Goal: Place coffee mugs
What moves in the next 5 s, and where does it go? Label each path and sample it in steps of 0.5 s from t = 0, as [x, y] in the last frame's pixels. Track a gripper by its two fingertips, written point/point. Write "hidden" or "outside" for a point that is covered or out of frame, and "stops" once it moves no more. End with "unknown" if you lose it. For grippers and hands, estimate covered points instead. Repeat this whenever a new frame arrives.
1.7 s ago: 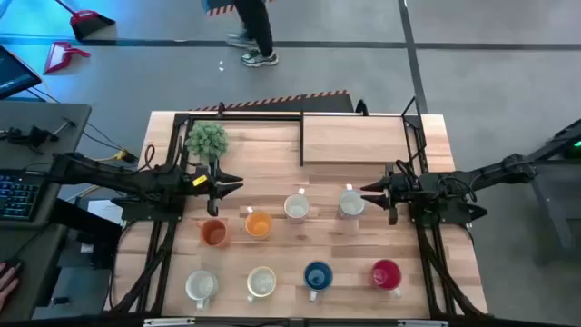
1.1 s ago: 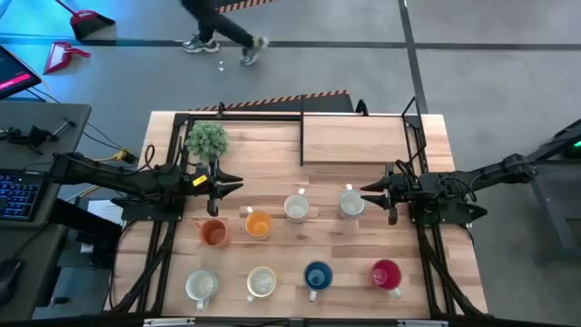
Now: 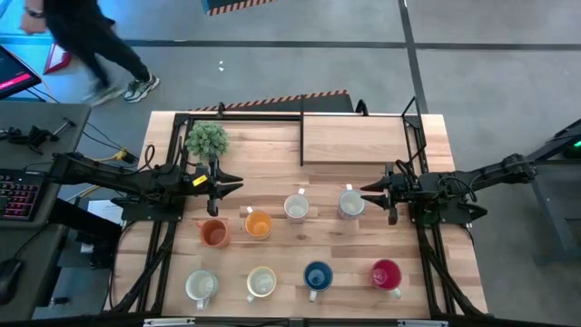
robot's left gripper: [244, 181]/[244, 184] [244, 181]/[244, 184] [244, 181]/[244, 184] [244, 181]/[244, 184] [244, 181]/[244, 184] [243, 179]/[243, 182] [248, 171]/[247, 175] [249, 170]/[249, 174] [253, 182]/[254, 190] [240, 208]/[241, 216] [247, 208]/[249, 216]
robot's right gripper: [361, 196]/[360, 190] [361, 196]/[360, 190] [361, 196]/[360, 190] [361, 195]/[360, 189] [361, 195]/[360, 189] [360, 196]/[360, 190] [358, 184]/[358, 178] [359, 180]/[360, 174] [352, 175]/[354, 169] stops

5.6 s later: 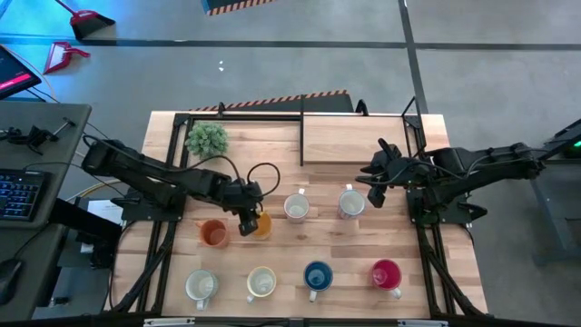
yellow-orange mug: [259, 224] [259, 224] [260, 225] [262, 219] [267, 199] [273, 174] [288, 153] [303, 136] [318, 135] [324, 141] [327, 146]
robot's left gripper: [257, 209]/[259, 217] [256, 213]/[259, 221] [261, 213]/[262, 218] [262, 208]/[262, 208] [263, 189]/[263, 189] [271, 159]/[271, 159] [285, 132]/[285, 132] [305, 121]/[305, 121] [318, 121]/[318, 121] [327, 129]/[327, 129] [329, 134]/[329, 134]
robot's right gripper: [358, 177]/[361, 171] [358, 177]/[361, 172] [360, 177]/[362, 172] [361, 177]/[363, 172] [361, 175]/[364, 170] [372, 165]/[375, 159] [376, 168]/[378, 163] [373, 171]/[374, 166] stops

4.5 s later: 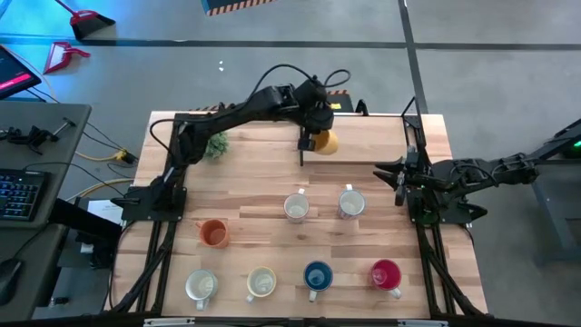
yellow-orange mug: [324, 141] [327, 146] [327, 141] [318, 144] [302, 153] [285, 161] [282, 169] [279, 174] stops
robot's left gripper: [327, 129]/[327, 129] [329, 134]/[329, 134] [329, 132]/[329, 132] [331, 109]/[331, 109] [281, 110]/[281, 110] [281, 146]/[281, 146] [285, 159]/[285, 159] [281, 165]/[281, 165] stops

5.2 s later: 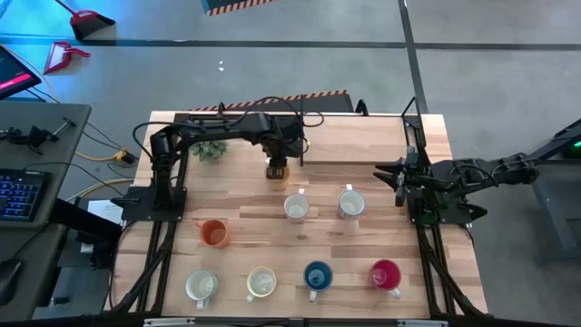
robot's left gripper: [284, 158]/[284, 164] [277, 157]/[277, 163] [253, 169]/[253, 175] [261, 174]/[262, 180] [251, 172]/[252, 178] [243, 169]/[244, 175] [233, 168]/[235, 175] stops
robot's right gripper: [373, 173]/[375, 168] [373, 173]/[375, 168] [373, 173]/[374, 168] [358, 175]/[360, 170] [320, 170]/[322, 164] [293, 176]/[293, 169] [282, 178]/[282, 167] [276, 176]/[277, 166] [277, 165]/[278, 156] [276, 169]/[277, 160] [275, 170]/[276, 162]

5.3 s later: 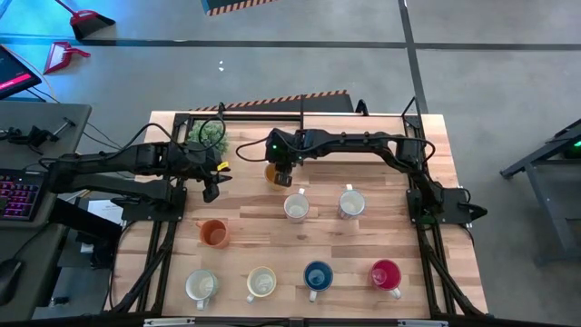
yellow-orange mug: [277, 174] [274, 173] [276, 153] [294, 132] [319, 119] [341, 109] [348, 112] [354, 113] [357, 113] [353, 118] [347, 120]
robot's right gripper: [276, 167]/[276, 165] [273, 165]/[273, 165] [271, 139]/[271, 139] [297, 108]/[297, 108] [336, 88]/[336, 88] [348, 104]/[348, 104] [351, 109]/[351, 109] [362, 104]/[362, 104] [364, 104]/[364, 104] [359, 109]/[359, 109] [352, 111]/[352, 111]

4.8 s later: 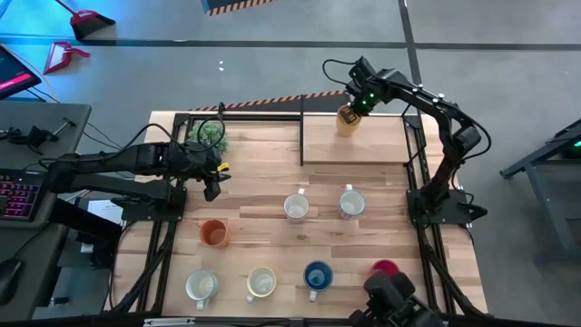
robot's left gripper: [229, 170]/[231, 176] [229, 170]/[231, 176] [229, 170]/[231, 176] [229, 170]/[231, 176] [229, 170]/[231, 176] [229, 170]/[231, 176] [229, 169]/[231, 175] [229, 169]/[231, 175] [239, 165]/[241, 171] [264, 157]/[264, 164] [276, 175]/[276, 182]
robot's right gripper: [355, 112]/[355, 112] [352, 111]/[352, 111] [351, 111]/[351, 111] [349, 112]/[351, 110] [347, 110]/[351, 107] [340, 101]/[344, 99] [337, 141]/[339, 139] [349, 185]/[350, 181] [360, 191]/[361, 187] [362, 181]/[362, 177] [359, 184]/[360, 180]

